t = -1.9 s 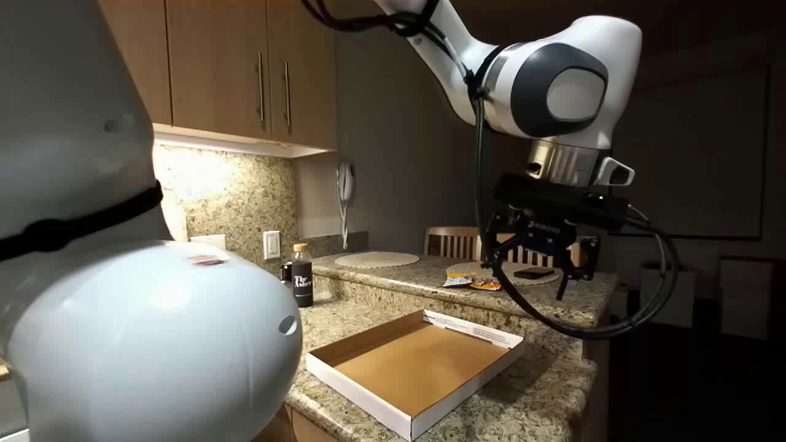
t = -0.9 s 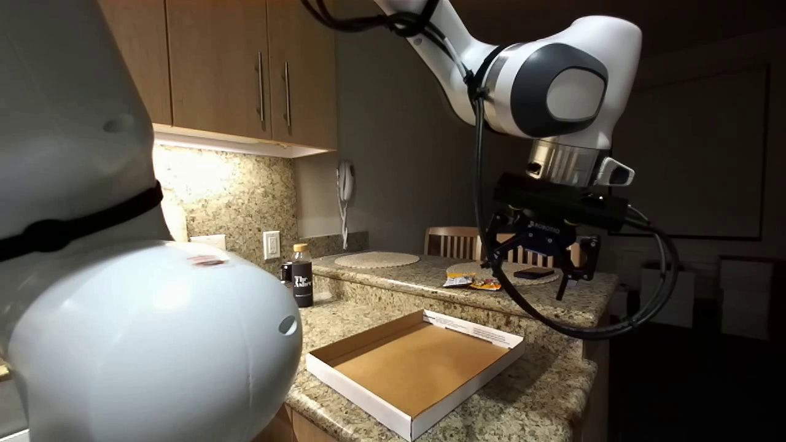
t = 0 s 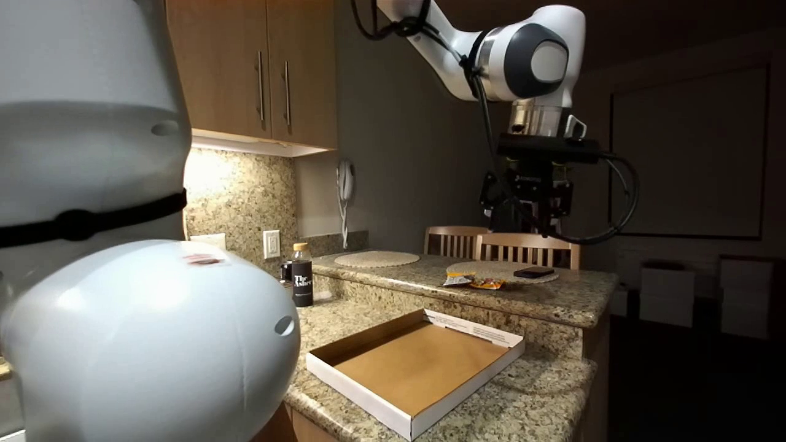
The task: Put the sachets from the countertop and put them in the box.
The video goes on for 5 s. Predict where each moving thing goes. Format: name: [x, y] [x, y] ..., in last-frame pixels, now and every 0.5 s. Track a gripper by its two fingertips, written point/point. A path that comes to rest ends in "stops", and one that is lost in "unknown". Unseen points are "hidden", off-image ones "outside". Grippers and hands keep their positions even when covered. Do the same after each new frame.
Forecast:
gripper: [543, 237]/[494, 231] [523, 229]/[482, 224] [513, 233]/[474, 228] [480, 248]/[446, 241] [512, 263]/[480, 253] [514, 269]/[483, 258] [511, 275]/[480, 265] [516, 282]/[485, 273] [513, 282]/[482, 273] [517, 286]/[491, 279] [508, 290]/[497, 287]

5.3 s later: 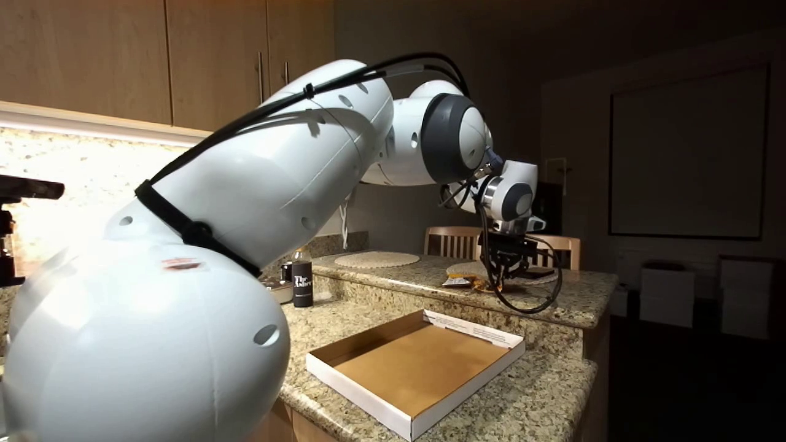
orange snack sachet: [488, 286] [469, 312] [454, 338] [457, 368] stops
gripper: [502, 288]/[499, 288] [495, 298]/[493, 298] [462, 312]/[455, 309] [420, 311]/[391, 300] [431, 277]/[392, 269] [448, 253]/[413, 251] [469, 246]/[436, 246] [473, 260]/[441, 257] [468, 275]/[437, 271] [464, 276]/[434, 271] [473, 276]/[443, 272]

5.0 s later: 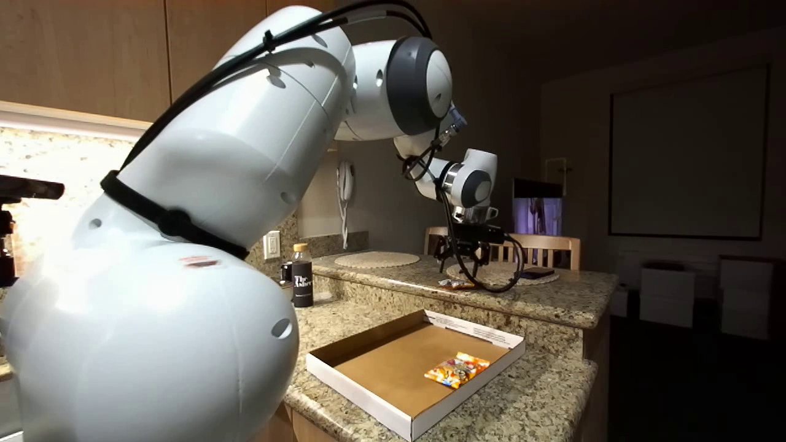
yellow snack sachet: [458, 284] [458, 284] [458, 284] [458, 284] [458, 284] [458, 284] [450, 299] [431, 338] stops
gripper: [473, 276]/[443, 272] [483, 275]/[454, 270] [485, 280]/[456, 274] [475, 280]/[447, 275] [475, 282]/[447, 278] [476, 283]/[448, 281] [484, 284]/[456, 280] [483, 287]/[452, 284] [478, 282]/[443, 280] [451, 272]/[412, 270] [466, 265]/[424, 264]

